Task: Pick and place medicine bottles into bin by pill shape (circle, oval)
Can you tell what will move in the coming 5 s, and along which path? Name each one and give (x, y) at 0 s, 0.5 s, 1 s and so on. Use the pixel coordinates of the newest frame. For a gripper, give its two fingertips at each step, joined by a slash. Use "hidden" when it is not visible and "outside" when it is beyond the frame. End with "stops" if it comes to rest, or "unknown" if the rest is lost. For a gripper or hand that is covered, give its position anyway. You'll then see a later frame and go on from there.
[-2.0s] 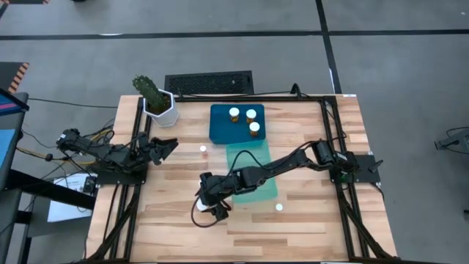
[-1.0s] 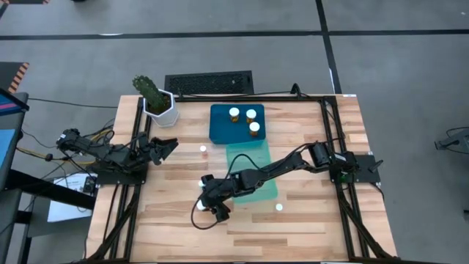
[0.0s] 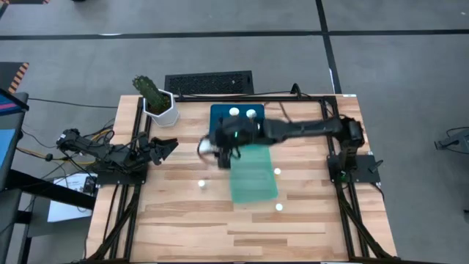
large amber bottle with white cap: (207, 148) (220, 124) (221, 122) (225, 121) (246, 121) (238, 123) stops
robot's right gripper: (203, 152)/(203, 140) (218, 125)/(220, 117) (218, 123)/(221, 114) (223, 123)/(227, 114) (243, 123)/(247, 115) (234, 125)/(238, 117) (234, 126)/(239, 118) (233, 127)/(238, 119) (233, 124)/(240, 114) (257, 149)/(263, 137) (286, 185)/(295, 175)

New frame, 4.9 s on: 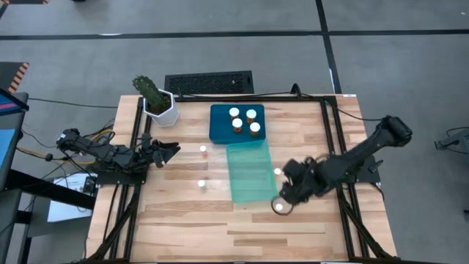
robot's right gripper: (283, 182)/(292, 171) (278, 189)/(287, 179) (269, 188)/(277, 177) (279, 187)/(289, 177) (274, 191)/(282, 180) (269, 192)/(277, 180) (278, 170)/(288, 160) (275, 167)/(283, 158) (273, 170)/(281, 161) (271, 174)/(278, 165) (273, 172)/(275, 169)

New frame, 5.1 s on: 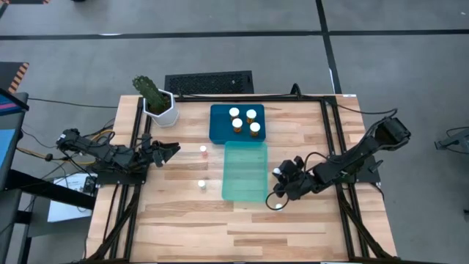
small bottle of yellow pills: (276, 174) (264, 165) (252, 157) hidden hidden hidden hidden (234, 153) (234, 153) hidden hidden
robot's right gripper: (272, 173)/(274, 169) (273, 167)/(275, 163) (251, 155)/(253, 151) (230, 158)/(233, 154) (231, 156)/(233, 152) (231, 153)/(233, 149) (231, 154)/(233, 150) (230, 157)/(234, 149) (234, 155)/(239, 146) (214, 149)/(219, 138) (197, 153)/(200, 142)

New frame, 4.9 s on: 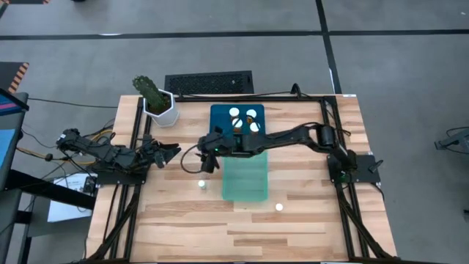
small bottle of pink pills: hidden hidden hidden hidden hidden (222, 142) (246, 141) (245, 146) (245, 151) stops
robot's right gripper: (197, 154)/(200, 143) (200, 151)/(203, 141) (199, 150)/(203, 140) (201, 152)/(204, 143) (202, 150)/(203, 146) (213, 137)/(215, 132) (249, 144)/(251, 139) (244, 152)/(247, 147) (242, 154)/(244, 149) (242, 156)/(245, 148) (236, 152)/(240, 140)

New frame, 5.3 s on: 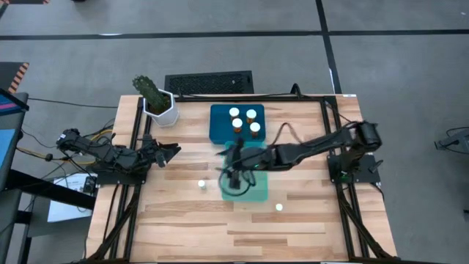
small bottle of greenish pills: (202, 185) (202, 185) (202, 185) (202, 185) (202, 185) (202, 185) (203, 174) (229, 159) (234, 160) stops
robot's right gripper: (217, 168)/(219, 154) (196, 190)/(195, 177) (201, 189)/(201, 177) (201, 188)/(201, 176) (201, 189)/(201, 179) (201, 187)/(201, 181) (200, 180)/(200, 174) (227, 157)/(228, 151) (231, 164)/(232, 158) stops

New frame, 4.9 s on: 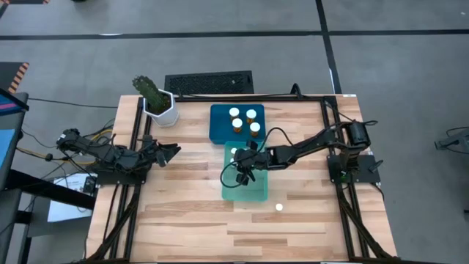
robot's right gripper: (232, 165)/(234, 159) (233, 166)/(236, 159) (235, 167)/(238, 156) (269, 179)/(271, 167) (282, 213)/(283, 201) (275, 213)/(277, 201) (277, 211)/(278, 202) (278, 210)/(278, 204) (269, 184)/(269, 178) (251, 163)/(252, 157) (244, 166)/(245, 161)

